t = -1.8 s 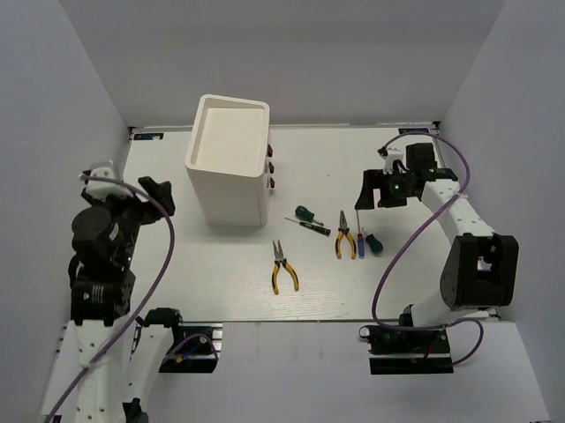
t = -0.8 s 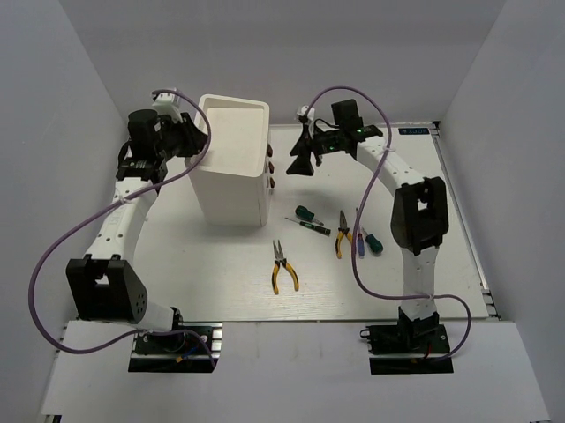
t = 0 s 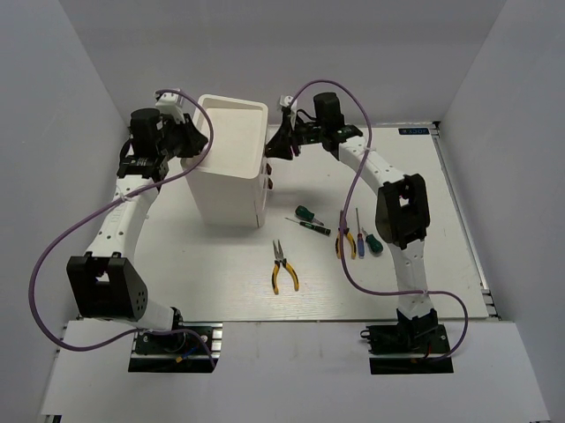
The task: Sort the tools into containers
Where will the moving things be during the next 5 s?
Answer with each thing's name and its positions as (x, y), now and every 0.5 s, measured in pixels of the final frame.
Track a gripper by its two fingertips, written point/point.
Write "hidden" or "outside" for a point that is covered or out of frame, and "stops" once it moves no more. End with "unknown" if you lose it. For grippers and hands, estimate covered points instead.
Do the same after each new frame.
yellow-handled combination pliers: (344, 236) (344, 236) (344, 236) (344, 236) (344, 236) (345, 237) (348, 196) (308, 149) (272, 131) (265, 142) (268, 158)
robot's left gripper: (202, 139)/(205, 139) (205, 140)/(205, 140) (204, 139)/(204, 139) (192, 129)/(214, 127) (187, 141)/(196, 141) (191, 194)/(210, 195) (205, 226)/(213, 226) (207, 226)/(215, 226) (207, 224)/(215, 224) (209, 219)/(218, 219) (233, 221)/(234, 221)
robot's right gripper: (264, 155)/(266, 147) (272, 151)/(272, 151) (294, 151)/(294, 151) (335, 178)/(342, 172) (349, 234)/(355, 229) (348, 243)/(355, 237) (359, 225)/(361, 224) (316, 139)/(318, 139) (266, 135)/(267, 135) (265, 144)/(269, 142) (276, 135)/(276, 135)

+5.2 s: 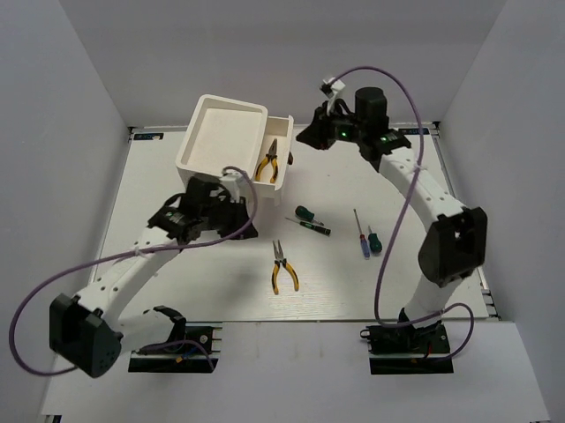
yellow-handled long-nose pliers: (282, 269) (282, 269) (282, 269) (288, 264) (318, 220) (291, 153) (271, 128) (268, 130) (271, 133) (273, 154) (273, 154)
robot's left gripper: (257, 234)/(258, 234) (267, 265)/(283, 271) (271, 268)/(281, 271) (276, 271)/(279, 272) (315, 222)/(318, 223) (271, 145)/(274, 146) (263, 135)/(266, 137) (259, 133)/(262, 134) (263, 134)/(266, 136) (262, 120)/(262, 120) (143, 121)/(147, 119)
robot's right gripper: (297, 137)/(299, 135) (336, 188)/(346, 184) (346, 186)/(356, 182) (351, 186)/(361, 184) (357, 186)/(366, 183) (362, 189)/(371, 187) (366, 194)/(375, 193) (367, 194)/(376, 193) (367, 193)/(375, 193) (365, 194)/(365, 194) (320, 153)/(320, 153)

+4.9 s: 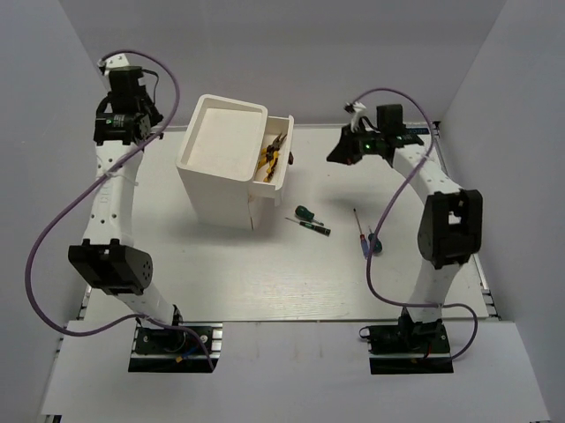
robot's left gripper: (142, 118)/(150, 114) (185, 146)/(185, 146) (195, 152)/(195, 152) (177, 161)/(194, 154) (169, 166)/(188, 156) (164, 172)/(185, 160) (165, 175)/(185, 163) stops
robot's right gripper: (327, 159)/(327, 159) (287, 161)/(287, 161) (269, 161)/(269, 161) (273, 169)/(280, 163) (279, 194)/(284, 179) (271, 179)/(274, 170) (275, 183)/(275, 183) (277, 174)/(281, 157) (270, 172)/(273, 158) (270, 174)/(271, 166) (271, 173)/(271, 173)

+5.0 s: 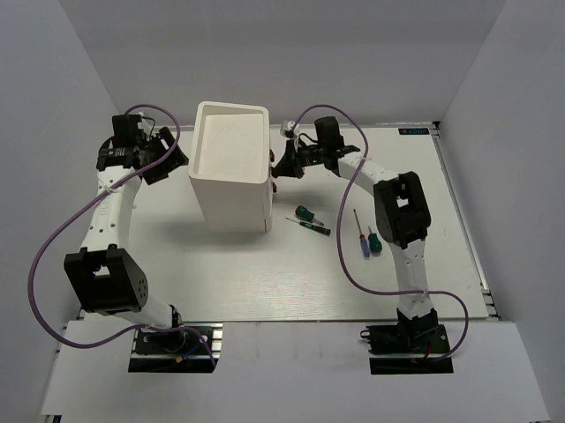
stubby green screwdriver: (307, 215) (307, 215) (307, 215) (307, 215) (309, 214) (312, 212) (324, 187) (301, 153) (287, 172) (277, 193) (277, 193)
robot's left gripper: (168, 174)/(188, 162) (169, 173)/(189, 161) (164, 167)/(185, 155) (148, 161)/(168, 152) (152, 175)/(172, 166) (152, 175)/(172, 166) (156, 172)/(173, 165) (171, 150)/(182, 149) (197, 139)/(199, 139) (232, 138)/(232, 138) (230, 145)/(245, 150)
robot's right gripper: (271, 174)/(271, 174) (303, 178)/(303, 178) (318, 192)/(325, 180) (313, 219)/(320, 208) (302, 217)/(311, 207) (308, 214)/(313, 209) (322, 196)/(328, 193) (294, 156)/(300, 156) (286, 166)/(299, 164) (358, 188)/(358, 188) (368, 247)/(382, 242)

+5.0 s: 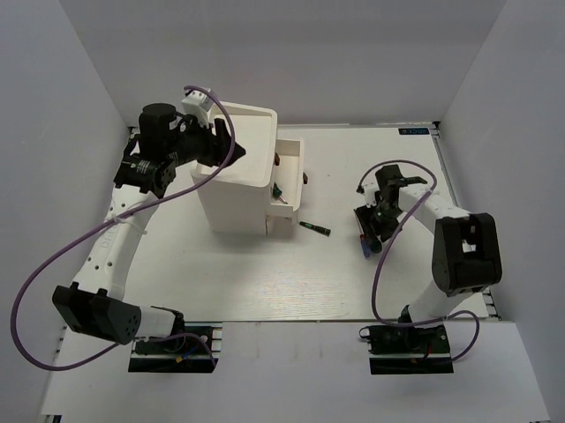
stubby green screwdriver: (374, 242) (373, 242) (352, 199) (296, 165) (286, 179) (286, 177) hidden hidden hidden hidden hidden
robot's left gripper: (229, 145)/(245, 150) (232, 150)/(245, 154) (244, 156)/(254, 159) (222, 155)/(236, 156) (176, 151)/(176, 151) (190, 165)/(190, 165) (198, 162)/(198, 162) (202, 162)/(202, 162) (191, 167)/(202, 161) (185, 173)/(202, 163) (181, 177)/(202, 165)
robot's right gripper: (368, 246)/(382, 241) (370, 247)/(379, 244) (352, 202)/(360, 199) (290, 170)/(296, 169) (293, 163)/(293, 163) (312, 174)/(312, 174) (291, 179)/(291, 179) (276, 179)/(276, 179) (280, 184)/(288, 179) (286, 205)/(290, 193) (280, 199)/(285, 187)

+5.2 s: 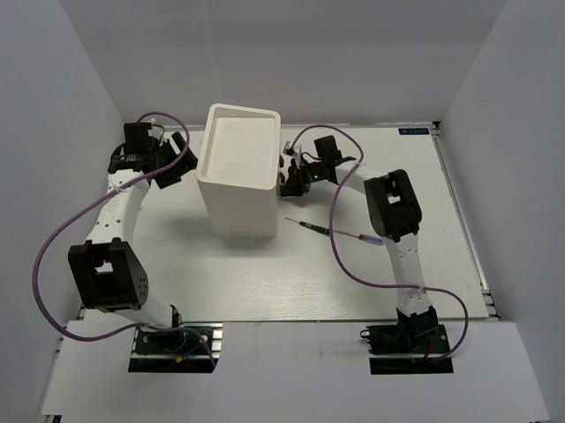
robot's left gripper: (182, 178)/(202, 166) (181, 178)/(201, 165) (180, 176)/(200, 163) (181, 175)/(201, 162) (181, 175)/(201, 162) (181, 175)/(201, 162) (182, 174)/(201, 161) (178, 173)/(197, 160) (160, 164)/(180, 154) (165, 116)/(174, 117) (190, 134)/(204, 135)
robot's right gripper: (280, 194)/(281, 191) (293, 194)/(293, 194) (297, 194)/(301, 183) (280, 192)/(283, 180) (279, 194)/(280, 182) (279, 194)/(280, 187) (280, 195)/(280, 195) (301, 194)/(301, 194) (314, 202)/(320, 190) (358, 231)/(363, 220) (373, 242)/(373, 242)

